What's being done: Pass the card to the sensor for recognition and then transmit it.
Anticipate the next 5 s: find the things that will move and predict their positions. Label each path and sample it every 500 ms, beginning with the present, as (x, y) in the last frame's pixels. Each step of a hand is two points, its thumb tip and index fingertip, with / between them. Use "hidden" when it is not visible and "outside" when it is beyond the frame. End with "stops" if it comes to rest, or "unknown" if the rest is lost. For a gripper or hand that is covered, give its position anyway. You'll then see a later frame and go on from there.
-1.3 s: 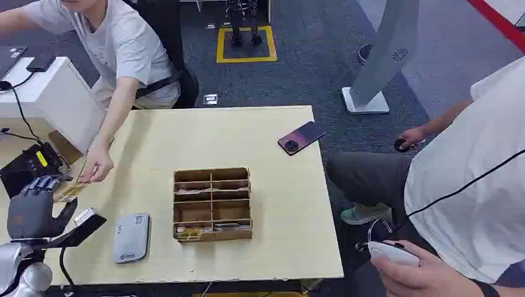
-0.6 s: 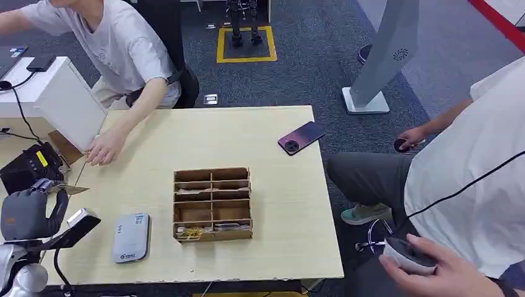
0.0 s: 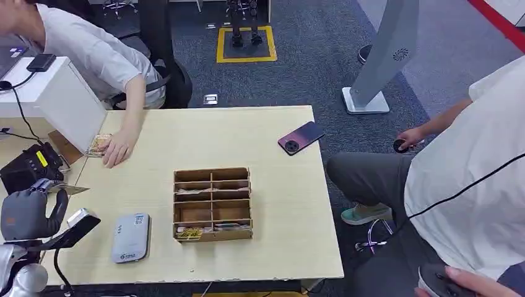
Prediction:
yellow printed card: (68, 190) (72, 199) (75, 209) (80, 219) (93, 225) (104, 225) (114, 224) (121, 226) (124, 226) (126, 224) (128, 222)
left robot hand: (62, 191)/(54, 183) (65, 202)/(55, 194) (67, 213)/(55, 204) (71, 223)/(58, 215) (85, 230)/(73, 221) (98, 230)/(85, 221) (108, 229)/(95, 219) (115, 232)/(104, 221) (117, 232)/(108, 221) (120, 229)/(111, 219) (122, 226)/(114, 216)
far person's right hand (image side): (100, 148)/(103, 162) (103, 146)/(105, 159) (105, 145)/(107, 155) (105, 143)/(106, 153) (95, 139)/(97, 152) (94, 139)/(97, 151) (95, 140)/(98, 152) stops
operator's right hand with watch (image side): (447, 270)/(417, 290) (443, 265)/(414, 284) (439, 261)/(411, 278) (434, 255)/(407, 270) (421, 248)/(396, 264) (408, 244)/(386, 260) (400, 242)/(379, 258) (395, 242)/(376, 258) (376, 247)/(362, 264) (370, 253)/(357, 270) (368, 257)/(356, 275)

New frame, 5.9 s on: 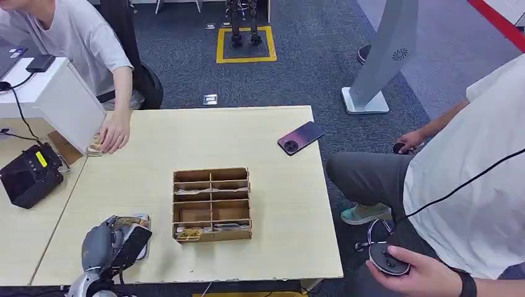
yellow printed card: (130, 223) (104, 196) (79, 169) (62, 147) (60, 135) (70, 140) (75, 148) (83, 144) (93, 131) stops
left robot hand: (124, 227)/(117, 218) (99, 201)/(90, 192) (75, 175)/(62, 165) (56, 153)/(42, 144) (52, 140)/(40, 134) (62, 144)/(55, 137) (69, 150)/(57, 131) (73, 164)/(51, 125) (100, 190)/(85, 146) (176, 222)/(186, 179) (181, 235)/(186, 191)
far person's right hand (image side): (100, 141)/(100, 151) (102, 136)/(103, 144) (103, 131)/(106, 138) (91, 120)/(93, 128) (68, 110)/(67, 122) (81, 133)/(76, 144) (87, 138)/(82, 147) (98, 136)/(95, 143) (103, 127)/(107, 134) (103, 125)/(105, 130) (101, 124)/(104, 131)
operator's right hand with watch (image side): (388, 249)/(367, 263) (376, 216)/(349, 226) (365, 183)/(330, 188) (346, 162)/(307, 164) (322, 160)/(284, 162) (327, 165)/(289, 167) (350, 188)/(308, 187) (402, 185)/(363, 183) (458, 147)/(428, 141) (481, 136)/(451, 130) (493, 158)/(463, 152)

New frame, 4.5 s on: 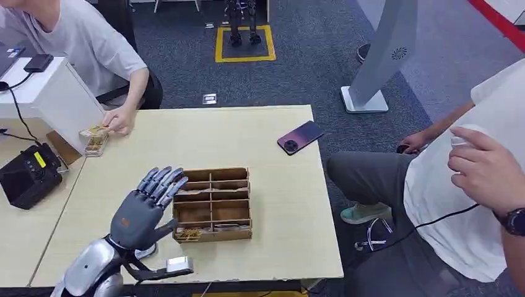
left robot hand: (176, 222)/(186, 179) (181, 235)/(186, 191) (186, 249)/(186, 203) (187, 270)/(182, 221) (178, 272)/(180, 226) (171, 267)/(181, 224) (179, 258)/(187, 215) (190, 252)/(197, 211) (191, 255)/(200, 213) stops
far person's right hand (image side): (103, 125)/(105, 130) (101, 124)/(104, 131) (100, 123)/(102, 131) (98, 124)/(101, 132) (98, 127)/(101, 136) (99, 129)/(103, 139) (100, 129)/(105, 139) (96, 121)/(99, 131) (81, 83)/(76, 93) (65, 45)/(53, 55) (63, 23)/(46, 32)
operator's right hand with watch (image side): (481, 136)/(451, 130) (493, 158)/(463, 152) (505, 180)/(475, 175) (500, 196)/(466, 191) (482, 196)/(446, 190) (469, 191)/(434, 185) (461, 181)/(429, 174) (450, 187)/(417, 181) (446, 191)/(412, 185) (441, 195)/(407, 190) (438, 198)/(404, 193)

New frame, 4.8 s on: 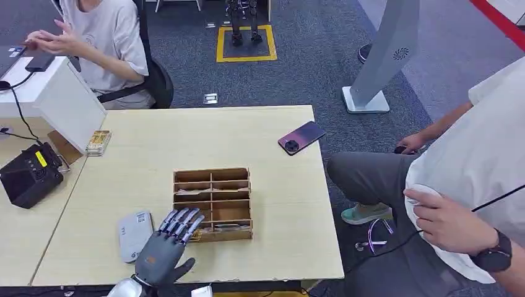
yellow printed card: (189, 235) (189, 235) (189, 235) (189, 235) (189, 235) (188, 233) (187, 232) (186, 232) (184, 233) (79, 161) hidden
brown compartment organizer: (212, 205) (212, 205) (212, 205) (212, 205) (212, 205) (209, 212) stops
left robot hand: (194, 260)/(203, 217) (195, 255)/(203, 211) (196, 250)/(203, 206) (195, 248)/(201, 204) (193, 247)/(199, 204) (190, 239)/(193, 219) (189, 235)/(190, 226) (188, 236)/(189, 227) (187, 237)/(188, 227) (81, 166)/(78, 153) outside
far person's right hand (image side): (56, 22)/(39, 32) (73, 25)/(57, 33) (91, 27)/(75, 34) (96, 27)/(81, 32) (98, 30)/(86, 35) (103, 29)/(90, 35) (108, 33)/(97, 40) (123, 53)/(118, 64) (144, 84)/(145, 98) (152, 117)/(158, 129) (103, 103)/(103, 112)
far person's left hand (image side): (35, 33)/(25, 43) (57, 27)/(41, 36) (79, 21)/(57, 29) (82, 19)/(60, 25) (84, 21)/(68, 28) (90, 25)/(77, 35) (102, 31)/(92, 45) (97, 42)/(92, 56) (79, 55)/(82, 67) (67, 53)/(74, 65) (60, 54)/(70, 65)
operator's right hand with watch (image side): (439, 197)/(404, 192) (438, 199)/(403, 195) (437, 201)/(401, 198) (437, 202)/(401, 199) (437, 205)/(402, 203) (437, 205)/(403, 204) outside outside outside outside (502, 156)/(446, 162)

